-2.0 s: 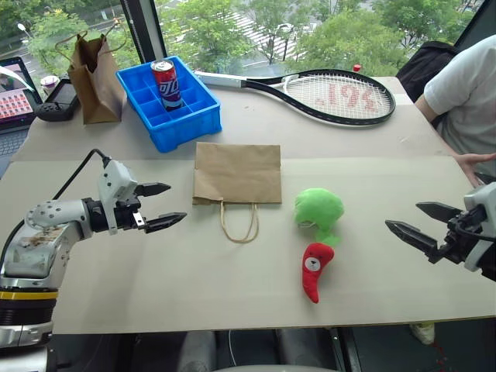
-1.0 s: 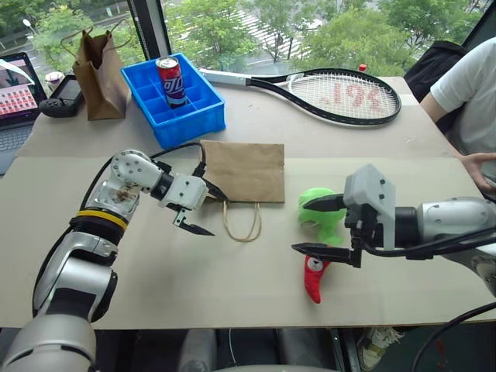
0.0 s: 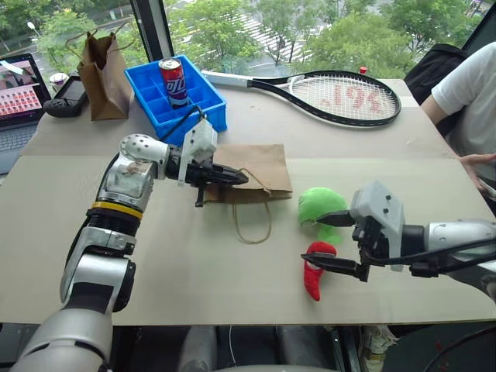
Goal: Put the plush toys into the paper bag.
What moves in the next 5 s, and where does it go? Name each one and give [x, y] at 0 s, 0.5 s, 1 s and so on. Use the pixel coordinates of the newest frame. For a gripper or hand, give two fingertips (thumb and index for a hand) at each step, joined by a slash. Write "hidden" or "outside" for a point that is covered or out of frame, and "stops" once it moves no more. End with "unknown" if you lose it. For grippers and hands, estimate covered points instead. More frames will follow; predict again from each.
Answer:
brown paper bag: [247, 174] [249, 179] [245, 182] [240, 184] [227, 174] [219, 163] [223, 170] [226, 177] [227, 180] [227, 182] [218, 193]
green plush toy: [322, 208] [319, 208] [317, 207] [316, 206] [316, 206] [319, 207] [320, 207] [330, 196] [346, 159] [278, 187] [252, 193]
left gripper: [249, 178]/[248, 181] [257, 162]/[256, 165] [259, 147]/[258, 151] [250, 125]/[250, 128] [246, 105]/[245, 108] [233, 136]/[233, 139] [244, 143]/[243, 146] [255, 151]/[254, 154] [259, 155]/[259, 157] [268, 152]/[267, 155] [280, 150]/[279, 153]
right gripper: [316, 220]/[301, 256] [283, 216]/[279, 224] [256, 200]/[255, 204] [242, 199]/[240, 203] [243, 206]/[241, 210] [255, 164]/[247, 172] [333, 174]/[312, 198] [338, 189]/[327, 202] [352, 160]/[349, 166] [283, 186]/[281, 193] [250, 194]/[249, 200]
human hand: [494, 157]/[486, 191] [494, 154]/[482, 190] [492, 153]/[480, 188] [491, 154]/[480, 188] [491, 152]/[479, 188] [494, 162]/[484, 194] [489, 168]/[479, 185] [487, 170]/[474, 180] outside outside outside

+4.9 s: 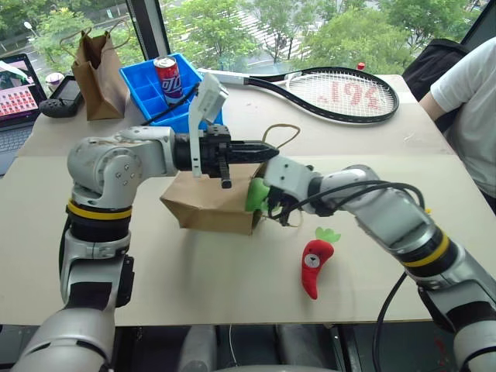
green plush toy: [254, 193] [241, 195] [241, 196] [240, 197] [236, 198] [233, 199] [231, 197] [232, 198] hidden hidden [239, 197]
red chili plush toy: [316, 261] [316, 261] [316, 261] [317, 261] [318, 262] [319, 262] [320, 235] [322, 201] [278, 194] hidden [253, 199]
left gripper: [279, 150]/[278, 153] [283, 148]/[282, 151] [286, 150]/[285, 153] [279, 153]/[278, 156] [262, 153]/[262, 156] [246, 153]/[245, 157] [245, 150]/[244, 153] [244, 150]/[243, 153] [255, 151]/[254, 154] [263, 153]/[263, 155] [264, 156]/[263, 159]
right gripper: [253, 195]/[252, 200] [239, 194]/[237, 199] [239, 195]/[237, 202] [254, 197]/[248, 209] [292, 202]/[278, 220] [329, 207]/[308, 232] [332, 214]/[319, 231] [323, 204]/[319, 212] [272, 198]/[269, 205] [231, 193]/[227, 203] [253, 185]/[241, 203]

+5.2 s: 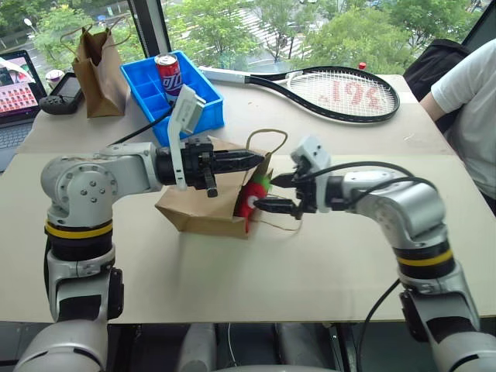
brown paper bag: [215, 191] [215, 191] [216, 191] [226, 188] [259, 175] [254, 180] [258, 181] [258, 181] [258, 181] [260, 178] [266, 175]
green plush toy: [239, 197] [239, 197] [239, 196] [245, 192] [268, 177] hidden hidden hidden hidden hidden hidden
red chili plush toy: [253, 199] [254, 202] [255, 199] [256, 189] [255, 162] [252, 167] [257, 169] [257, 169] [257, 169] [258, 164] [267, 161]
left gripper: [264, 157]/[263, 160] [264, 155]/[263, 158] [263, 153]/[263, 156] [258, 144]/[257, 146] [239, 114]/[239, 117] [242, 127]/[241, 130] [218, 122]/[226, 138] [205, 130]/[221, 159] [215, 164]/[232, 197] [232, 177]/[250, 207] [240, 187]/[239, 190]
right gripper: [270, 181]/[253, 203] [286, 243]/[276, 249] [279, 220]/[277, 223] [284, 177]/[282, 180] [285, 94]/[283, 97] [279, 125]/[278, 128] [308, 144]/[299, 148] [308, 159]/[299, 163] [275, 185]/[273, 189] [250, 191]/[250, 193] [252, 195]/[251, 197]

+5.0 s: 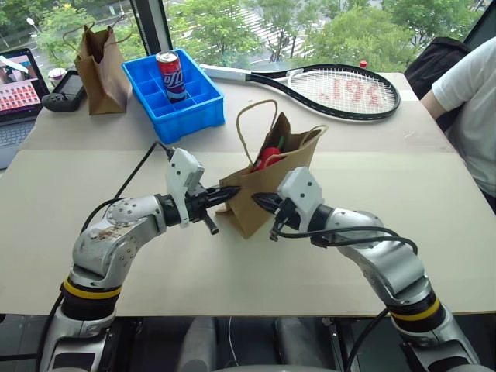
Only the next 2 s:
brown paper bag: [266, 175] [276, 173] [277, 216] [270, 217] [267, 221]
red chili plush toy: [267, 161] [281, 157] [282, 204] [274, 204] [267, 205]
left gripper: [240, 187]/[239, 190] [235, 176]/[234, 178] [230, 207]/[229, 209] [220, 200]/[220, 210] [177, 163]/[185, 198]
right gripper: [252, 195]/[251, 197] [326, 212]/[325, 215] [360, 228]/[359, 231] [373, 239]/[372, 242] [376, 234]/[376, 236]

